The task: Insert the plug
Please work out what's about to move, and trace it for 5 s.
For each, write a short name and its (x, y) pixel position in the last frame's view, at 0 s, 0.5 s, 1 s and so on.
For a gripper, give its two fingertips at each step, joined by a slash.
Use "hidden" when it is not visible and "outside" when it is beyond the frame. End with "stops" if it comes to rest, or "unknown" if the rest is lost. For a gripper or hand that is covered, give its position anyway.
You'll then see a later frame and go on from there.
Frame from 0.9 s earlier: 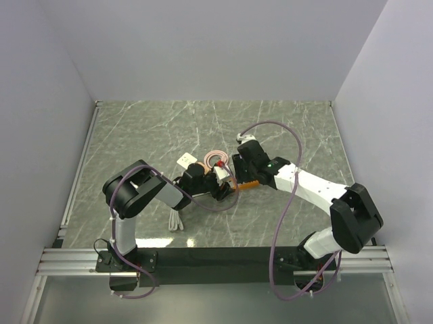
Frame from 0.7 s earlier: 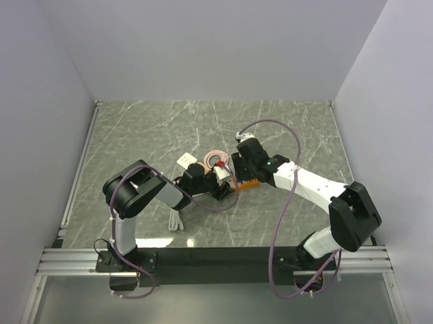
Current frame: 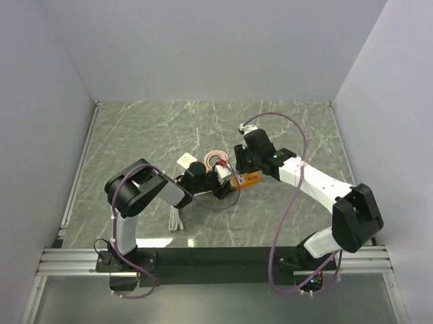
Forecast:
robot's left gripper: (230, 177)/(236, 189) (228, 177)/(234, 190) (228, 173)/(235, 187) (230, 175)/(236, 189) (232, 174)/(238, 187) (235, 176)/(238, 182) (236, 175)/(239, 181) stops
robot's right gripper: (237, 168)/(247, 165) (235, 171)/(245, 168) (231, 174)/(240, 171) (230, 175)/(238, 172) (229, 176)/(237, 173) (228, 176)/(237, 173) (229, 176)/(237, 173) (228, 175)/(240, 171) (228, 174)/(240, 171) (226, 176)/(237, 172) (227, 175)/(237, 172)

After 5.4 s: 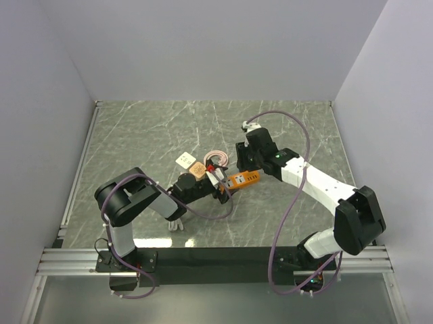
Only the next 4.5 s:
robot's left gripper: (228, 169)/(239, 188) (230, 173)/(237, 185) (228, 175)/(233, 182) (228, 174)/(232, 179) (228, 175)/(232, 179) (227, 175)/(231, 179) (224, 168)/(232, 179) (217, 165)/(228, 177) (168, 138)/(190, 140) (124, 141)/(145, 131)
robot's right gripper: (238, 165)/(248, 163) (239, 165)/(249, 163) (237, 171)/(247, 168) (235, 174)/(245, 171) (232, 174)/(242, 171) (230, 173)/(240, 169) (232, 176)/(243, 172) (227, 170)/(243, 166) (246, 151)/(268, 150) (278, 139)/(299, 145)

